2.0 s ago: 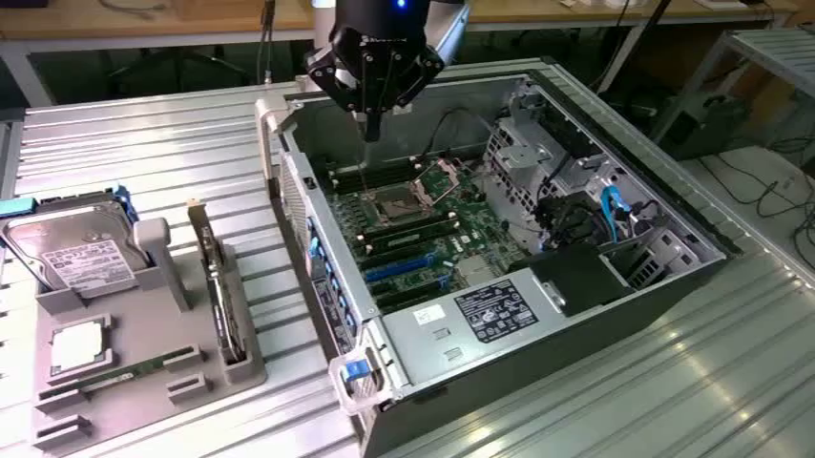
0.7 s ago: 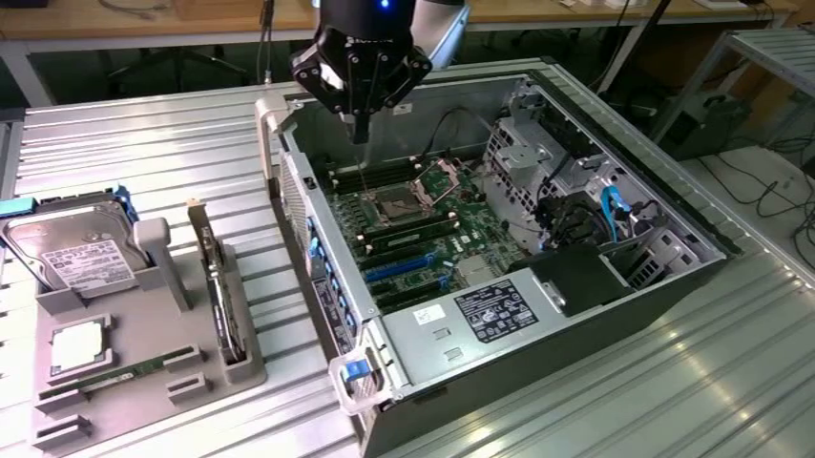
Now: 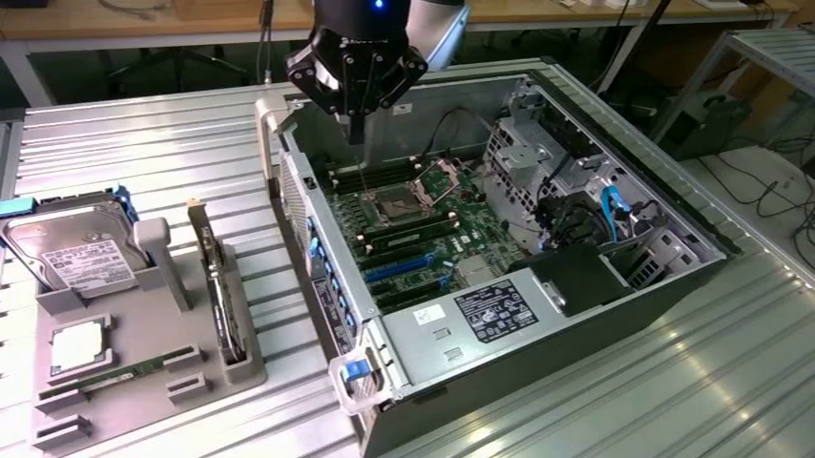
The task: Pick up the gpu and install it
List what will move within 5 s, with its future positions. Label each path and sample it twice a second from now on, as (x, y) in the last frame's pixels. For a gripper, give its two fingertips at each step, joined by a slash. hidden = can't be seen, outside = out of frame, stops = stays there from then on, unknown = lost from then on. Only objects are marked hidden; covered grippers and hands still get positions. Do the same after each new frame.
gripper: (354, 138)/(354, 138) (350, 139)/(350, 139) (348, 139)/(347, 139) (345, 140)/(345, 140) (342, 140)/(341, 140) (339, 141)/(338, 141) (335, 141)/(335, 141) (331, 142)/(331, 142) (327, 143)/(327, 143) stops

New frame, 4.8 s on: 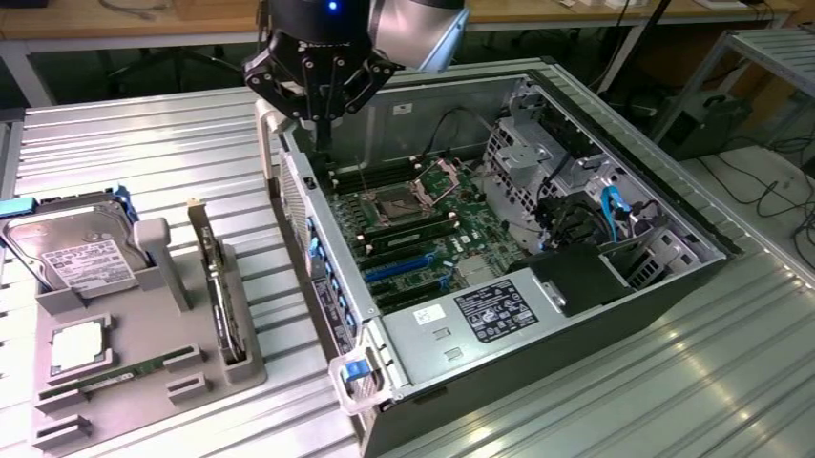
gripper: (322, 144)/(322, 144) (319, 145)/(318, 145) (316, 145)/(315, 145) (312, 146)/(312, 146) (309, 147)/(308, 147) (306, 147)/(305, 147) (302, 148)/(302, 148) (298, 150)/(297, 150) (293, 151)/(292, 151) (284, 154)/(284, 154) (278, 156)/(277, 156)

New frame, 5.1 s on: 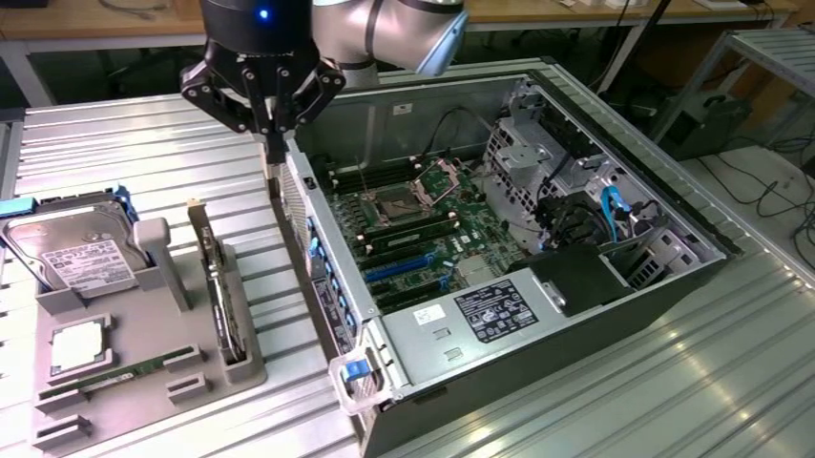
gripper: (276, 157)/(276, 157) (268, 161)/(267, 161) (254, 165)/(254, 165) (238, 170)/(238, 170) (225, 175)/(224, 176) (213, 181)/(213, 181) (202, 187)/(201, 187) (193, 194)/(192, 194) (186, 201)/(185, 202) (181, 209)/(180, 209) (181, 210)/(180, 210)

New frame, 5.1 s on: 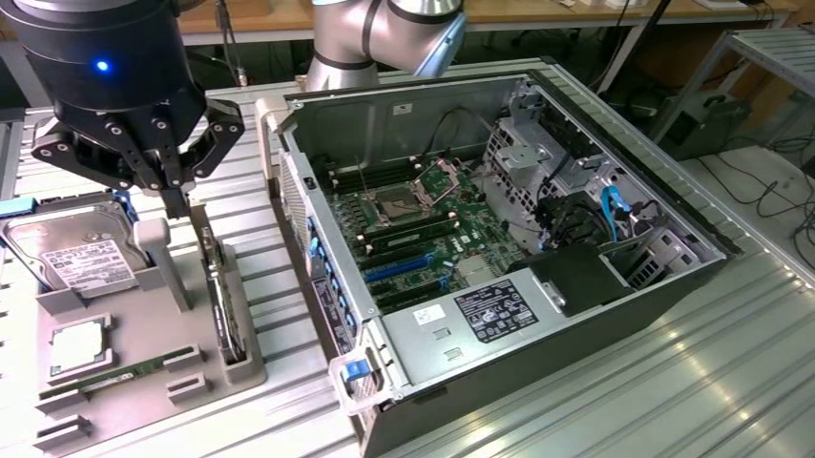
gripper: (181, 210)/(180, 210) (181, 210)/(180, 210) (181, 210)/(179, 210) (196, 207)/(164, 213) (207, 203)/(151, 213) (214, 201)/(142, 214) (217, 207)/(146, 220) (219, 216)/(151, 230) (221, 223)/(154, 238) (223, 230)/(158, 246) (226, 240)/(163, 256)

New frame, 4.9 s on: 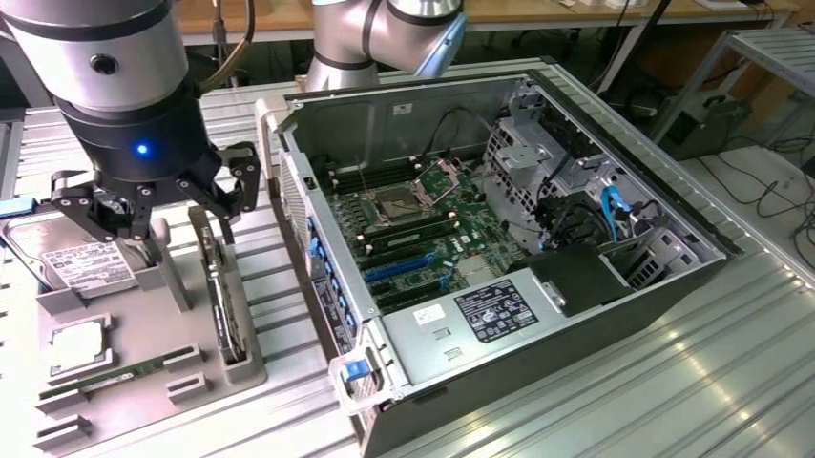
gripper: (226, 239)/(162, 254) (227, 245)/(165, 260) (229, 252)/(168, 267) (231, 257)/(171, 273) (232, 263)/(174, 279) (234, 268)/(176, 283) (235, 272)/(178, 287) (236, 277)/(181, 293) stops

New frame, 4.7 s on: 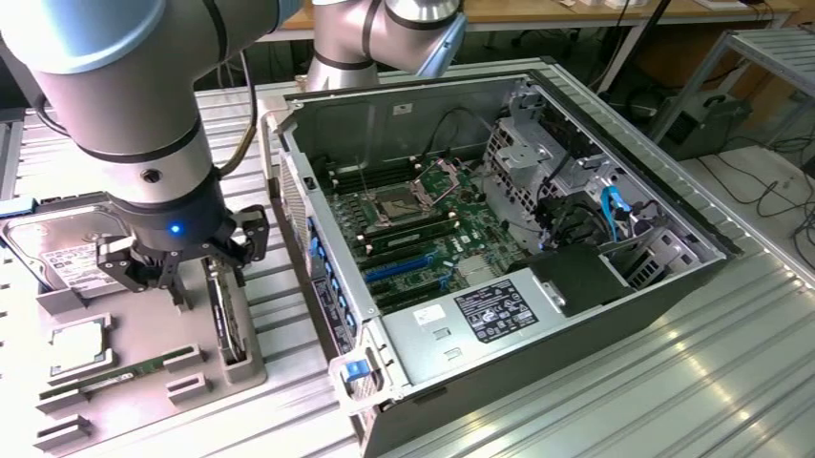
gripper: (238, 281)/(183, 296) (238, 284)/(184, 299) (240, 291)/(187, 306) (243, 296)/(191, 311) (243, 296)/(191, 311) (241, 300)/(197, 313) (236, 304)/(206, 313) (238, 304)/(207, 313) (233, 307)/(214, 312) stops

